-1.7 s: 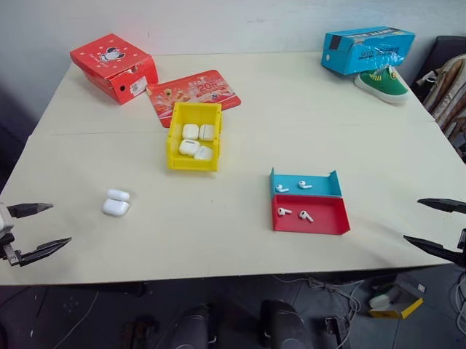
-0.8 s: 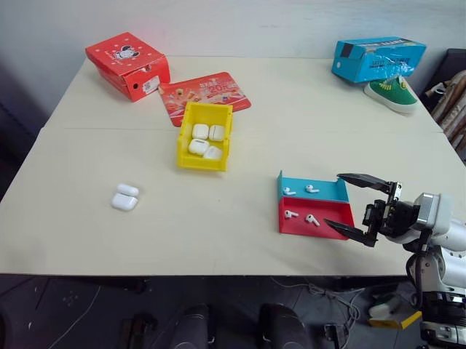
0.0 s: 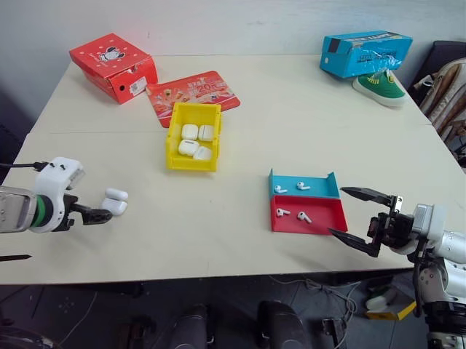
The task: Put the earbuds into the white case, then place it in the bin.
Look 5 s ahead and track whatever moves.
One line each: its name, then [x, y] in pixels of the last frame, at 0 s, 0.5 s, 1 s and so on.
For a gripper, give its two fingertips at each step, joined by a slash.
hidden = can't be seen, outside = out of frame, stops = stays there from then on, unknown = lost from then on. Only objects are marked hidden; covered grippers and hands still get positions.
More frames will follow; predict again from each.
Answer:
white earbud charging case: [114, 202] [119, 200] [135, 202] [201, 218] [254, 229] [249, 219] [240, 214] [240, 214] [240, 214] [240, 213] [243, 209]
white earbud: [304, 217] [307, 217] [308, 218] [311, 218] [314, 219] [319, 221] [319, 220] [319, 221] [318, 221] [319, 222] [319, 211]
white earbud: [302, 186] [306, 187] [308, 188] [310, 188] [314, 189] [319, 190] stops
left gripper: [107, 210]/[112, 215] [113, 201]/[128, 210] [130, 198]/[149, 212] [196, 207]/[215, 237] [249, 213]/[267, 254] [244, 206]/[262, 242] [234, 203]/[253, 234] [235, 203]/[253, 234] [235, 203]/[253, 233] [236, 203]/[253, 233] [239, 198]/[256, 230]
right gripper: [340, 188]/[328, 228] [339, 187]/[325, 228] [348, 190]/[332, 230] [401, 217]/[381, 250] [425, 231]/[403, 259] [344, 201]/[333, 230] [317, 207]/[307, 225] [316, 210]/[309, 224] [316, 214]/[310, 224] [316, 217]/[312, 225] [317, 205]/[313, 213]

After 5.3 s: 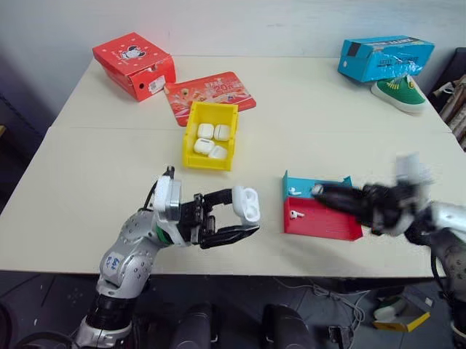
white earbud charging case: [246, 205] [248, 181] [250, 179] [253, 180] [256, 184] [258, 189] [252, 189] [227, 196] stops
white earbud: [317, 190] [285, 157] [271, 155] [264, 164] [268, 169] [265, 180] [258, 180] [232, 188] stops
left gripper: [242, 193]/[260, 226] [243, 173]/[262, 207] [245, 172]/[264, 205] [248, 173]/[267, 205] [252, 177]/[270, 209] [253, 181]/[271, 215] [247, 180]/[266, 214] [224, 189]/[241, 217] [225, 189]/[243, 216] stops
right gripper: [316, 185]/[312, 194] [281, 147]/[277, 161] [267, 143]/[262, 159] [261, 152]/[257, 167] [264, 157]/[261, 173] [268, 151]/[262, 181] [316, 153]/[303, 198] [417, 193]/[392, 218] [344, 152]/[333, 181] [315, 170]/[313, 189] [309, 177]/[310, 192]

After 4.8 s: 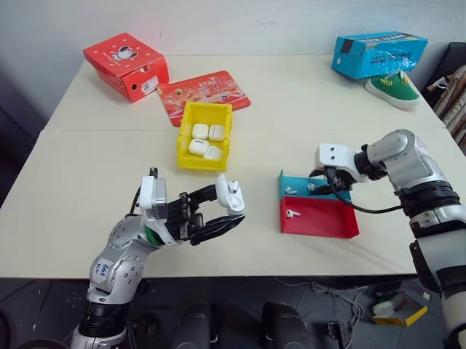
white earbud charging case: [230, 196] [229, 194] [230, 193] [230, 192] [234, 174] [241, 170] [241, 171] [240, 173] [250, 197] [254, 204] [248, 201]
white earbud: [234, 188] [232, 187] [233, 185] [234, 184] [238, 167] [243, 160] [244, 162] [243, 164] hidden hidden hidden
white earbud: [313, 188] [313, 187] [313, 185] [311, 180] [286, 140] [256, 155] [249, 168] [247, 176] hidden hidden hidden
left gripper: [226, 190]/[245, 215] [225, 189]/[244, 214] [226, 188]/[245, 214] [226, 186]/[245, 213] [230, 170]/[251, 194] [236, 165]/[257, 189] [237, 165]/[257, 190] [235, 166]/[255, 192] [246, 186]/[257, 214] [249, 192]/[259, 220] [245, 190]/[255, 217]
right gripper: [309, 176]/[309, 193] [309, 179]/[311, 191] [310, 181]/[310, 188] [309, 176]/[307, 183] [284, 133]/[281, 142] [255, 148]/[251, 158] [259, 167]/[257, 181] [271, 182]/[273, 203] [270, 188]/[270, 196] [248, 192]/[247, 196] [273, 191]/[272, 196]

